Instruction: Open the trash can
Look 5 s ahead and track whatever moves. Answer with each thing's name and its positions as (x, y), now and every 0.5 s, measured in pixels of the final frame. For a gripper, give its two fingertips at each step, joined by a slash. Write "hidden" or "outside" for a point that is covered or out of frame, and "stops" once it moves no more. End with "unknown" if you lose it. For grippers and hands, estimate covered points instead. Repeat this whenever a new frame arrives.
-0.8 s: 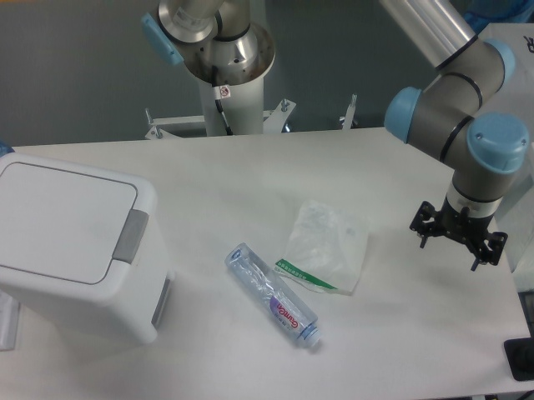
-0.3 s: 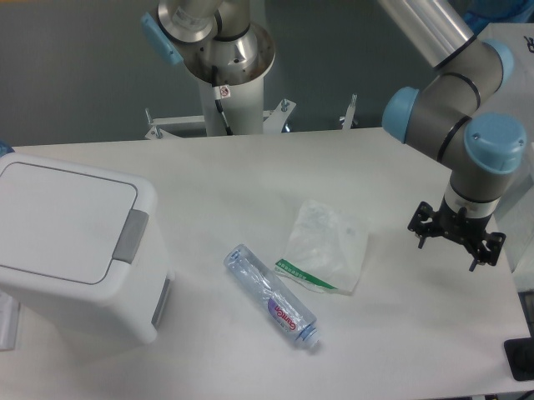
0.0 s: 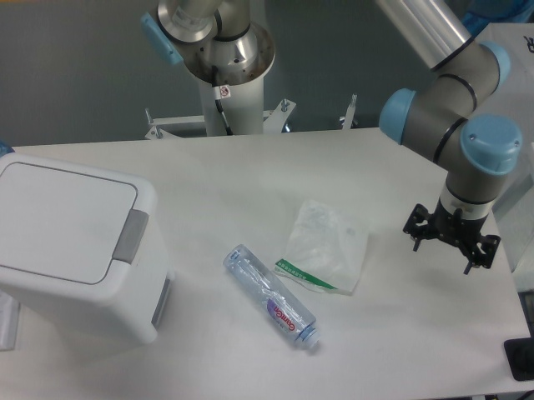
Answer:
white trash can lid: (63, 221) (63, 221) (63, 221) (63, 221) (63, 221) (63, 221) (59, 218) (37, 204) (15, 190) (3, 182) (3, 182)
gripper: (467, 268)/(420, 247) (444, 276)/(394, 259) (399, 288)/(344, 276) (348, 279)/(287, 265) (267, 269)/(203, 251) (209, 267)/(146, 244) (208, 264)/(147, 242) (197, 266)/(137, 243) (196, 266)/(137, 243) (223, 266)/(161, 245) (357, 282)/(299, 273)

